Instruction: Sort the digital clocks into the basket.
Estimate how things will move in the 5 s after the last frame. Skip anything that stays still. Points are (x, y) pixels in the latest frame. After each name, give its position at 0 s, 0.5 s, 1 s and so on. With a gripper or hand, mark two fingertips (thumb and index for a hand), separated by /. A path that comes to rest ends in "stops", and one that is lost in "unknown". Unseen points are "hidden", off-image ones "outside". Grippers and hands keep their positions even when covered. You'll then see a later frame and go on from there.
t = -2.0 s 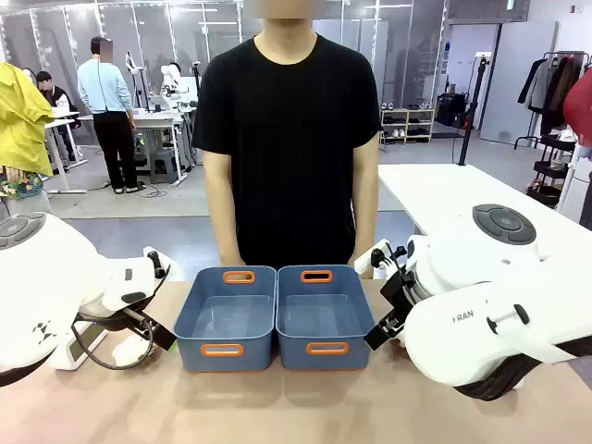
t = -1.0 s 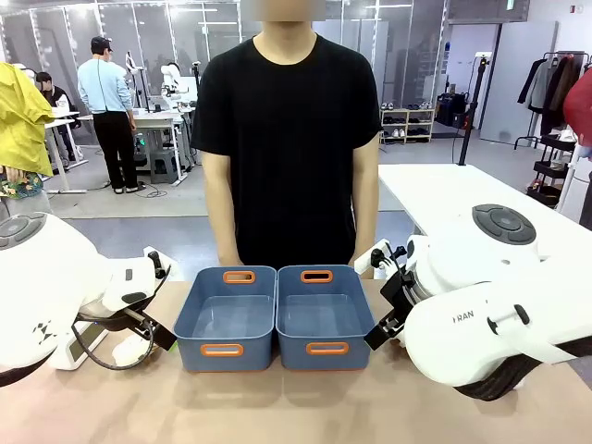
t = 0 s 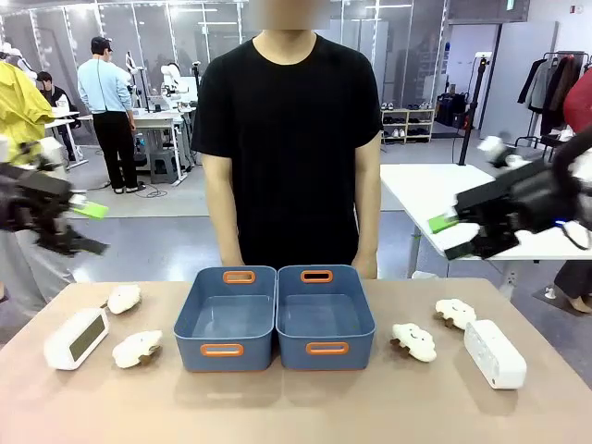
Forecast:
white cloud plush toy: (455, 314) (455, 314) (455, 314) (445, 309) (389, 287) (326, 274) (319, 305) (316, 317) stops
hand on the left: (244, 280)/(237, 292) (245, 280)/(238, 292) (247, 281)/(240, 293) (249, 281)/(242, 293) (249, 280)/(242, 293) (244, 277)/(237, 290) (226, 276)/(218, 290) (233, 275)/(226, 289) (257, 274)/(250, 287) (281, 272)/(274, 285) (243, 260)/(234, 267)
hand on the right: (352, 275)/(358, 288) (364, 274)/(369, 286) (412, 268)/(415, 279) (427, 307)/(460, 314) (375, 287)/(394, 294) (312, 262)/(330, 278) (305, 272)/(324, 287) (321, 277)/(338, 290) (353, 277)/(365, 289) (386, 277)/(393, 288) (386, 278)/(391, 290)
robot's left gripper: (113, 222)/(115, 251) outside/(5, 282) outside outside outside outside outside (6, 252)/outside (23, 262)/outside (23, 262)/outside (37, 280)/outside
robot's right gripper: (439, 257)/(423, 231) (559, 277)/(555, 235) outside stops

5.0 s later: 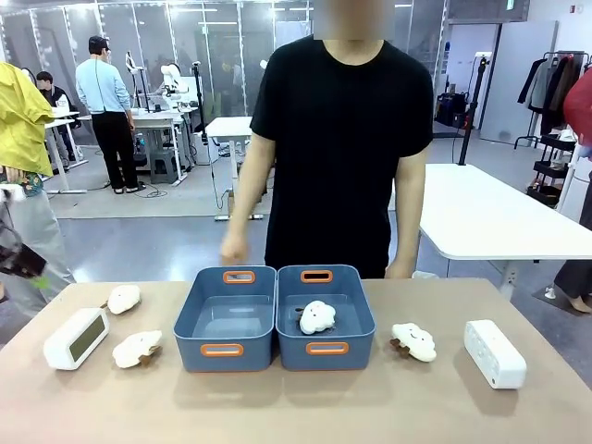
white digital clock: (77, 339) (77, 339) (77, 339) (77, 339) (77, 339) (77, 339) (77, 339) (76, 338) (64, 322) (67, 296) (121, 294)
white cloud plush toy: (123, 299) (123, 300) (117, 285) (228, 280) (313, 315) (330, 322) stops
hand on the left: (243, 260)/(234, 267) (159, 294)/(124, 298) (131, 286)/(100, 299) (243, 269)/(226, 299) (324, 305)/(323, 325) (339, 268)/(338, 284) (288, 277)/(283, 290) (234, 284)/(228, 297) (263, 277)/(257, 289) (266, 270)/(259, 284) (268, 268)/(260, 282)
hand on the right: (386, 278)/(391, 290) (353, 275)/(360, 288) (324, 275)/(330, 288) (331, 273)/(336, 286) (358, 272)/(361, 280) (372, 268)/(374, 276) (364, 263)/(367, 273) (365, 261)/(372, 270) (365, 269)/(370, 278) (371, 276)/(376, 286) (367, 277)/(374, 289)
robot's left gripper: (37, 280)/outside (67, 306)/(26, 300) (68, 307)/(26, 303) (68, 309)/(26, 304) (68, 309)/(26, 304) (76, 319)/(35, 314) (88, 349)/(51, 347) (88, 345)/(63, 345) (84, 337)/(62, 337) (67, 300)/(44, 301) (138, 297)/(114, 298)

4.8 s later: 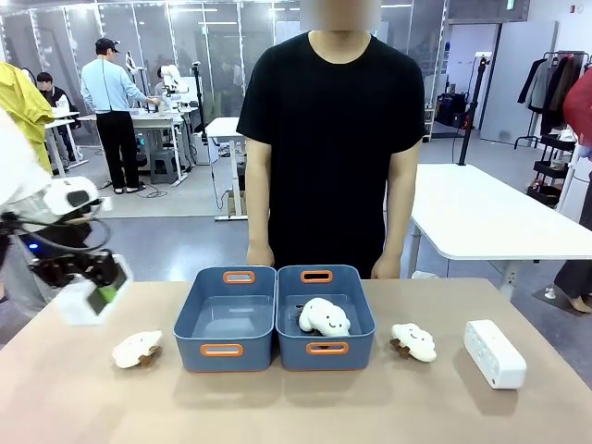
white digital clock: (95, 291) (159, 298) (210, 305) (221, 312) stops
white cloud plush toy: (413, 342) (413, 342) (413, 342) (413, 342) (413, 342) (401, 326) (370, 284) (339, 242) (323, 278) (307, 315) (304, 322)
hand on the left: (273, 267)/(265, 282) (260, 268)/(253, 283) (248, 272)/(241, 285) (240, 275)/(232, 288) (237, 275)/(229, 288) (238, 273)/(231, 286) (236, 271)/(228, 285) (233, 269)/(226, 283) (243, 269)/(235, 283) (252, 268)/(245, 282) (251, 275)/(243, 289)
hand on the right: (373, 277)/(379, 289) (359, 277)/(365, 289) (349, 276)/(355, 288) (363, 265)/(368, 280) (384, 281)/(397, 299) (381, 305)/(404, 324) (352, 270)/(370, 288) (323, 235)/(336, 253) (317, 238)/(323, 253) (310, 242)/(311, 254) (341, 253)/(341, 264)
robot's left gripper: (105, 299)/(82, 300) (178, 297)/(154, 299) (230, 304)/(208, 305) (232, 319)/(209, 320) (241, 309)/(208, 311) (237, 306)/(198, 307) (187, 267)/(147, 278) (11, 219)/outside outside outside outside
robot's right gripper: outside outside outside outside outside outside outside outside outside outside outside/(550, 287)

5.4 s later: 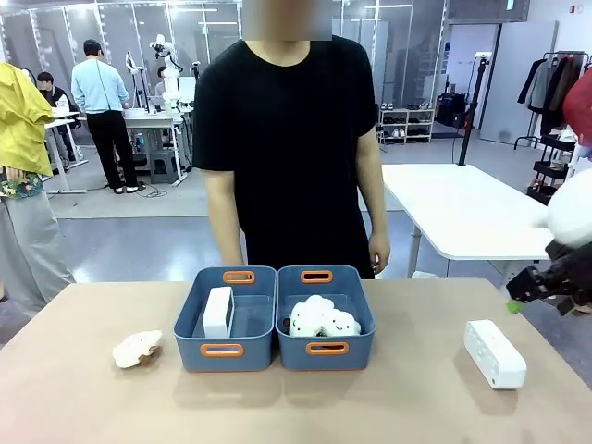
white digital clock: (495, 354) (495, 354) (494, 355) (466, 321) (421, 262) (393, 220) hidden hidden hidden hidden (403, 219)
white cloud plush toy: (137, 349) (137, 349) (137, 349) (143, 338) (154, 320) (190, 287) (305, 285) (328, 306) stops
hand on the left: (247, 282)/(240, 295) (242, 282)/(234, 295) (199, 271)/(192, 281) (169, 271)/(161, 285) (166, 283)/(155, 307) (197, 269)/(185, 308) (315, 269)/(315, 296) (350, 308)/(334, 326) (323, 267)/(314, 281) (279, 253)/(275, 267) (232, 272)/(227, 286)
hand on the right: (373, 265)/(375, 274) (364, 273)/(371, 281) (372, 276)/(379, 286) (370, 274)/(376, 285) (355, 269)/(362, 280) (345, 266)/(352, 277) (356, 272)/(361, 280) (371, 271)/(373, 279) (373, 272)/(376, 278) (363, 269)/(369, 278) (348, 265)/(356, 277)
robot's right gripper: (560, 314)/(512, 310) (518, 333)/(474, 329) (499, 365)/(482, 364) (484, 363)/(483, 363) (427, 281)/(407, 268) (380, 234)/(367, 214) (556, 195)/(563, 162) outside outside (569, 227)/(574, 197) (402, 230)/(387, 209)

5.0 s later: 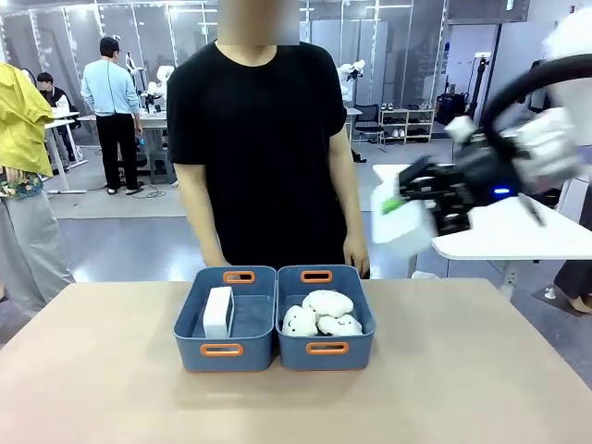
white digital clock: (403, 219) (296, 253) (273, 272) (272, 272) (258, 280) (249, 285) (242, 301) (243, 313) (244, 319) stops
hand on the left: (232, 272)/(227, 286) (207, 277)/(200, 290) (239, 272)/(232, 286) (255, 270)/(248, 284) (256, 269)/(249, 283) (235, 271)/(228, 285) (227, 271)/(219, 285) stops
hand on the right: (348, 265)/(356, 277) (352, 271)/(361, 279) (357, 276)/(363, 286) (361, 277)/(368, 289) (370, 277)/(376, 289) (344, 276)/(351, 288) (340, 275)/(347, 287) stops
robot's right gripper: (402, 230)/(387, 209) (294, 263)/(275, 245) (275, 277)/(255, 262) (276, 273)/(256, 258) (266, 282)/(245, 270) (258, 286)/(237, 275) (250, 303)/(227, 294) (261, 309)/(223, 296) (258, 305)/(220, 291) (258, 307)/(220, 293) (249, 302)/(210, 285)

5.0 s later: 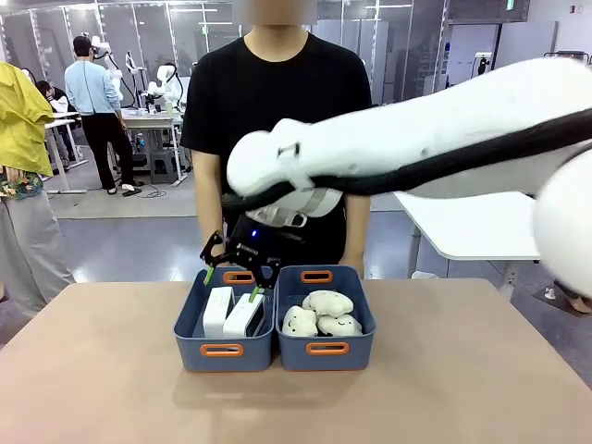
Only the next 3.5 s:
robot's right gripper: (249, 302)/(210, 285) (288, 280)/(250, 251) (384, 284)/(360, 242) (495, 285)/(490, 231) outside outside stops

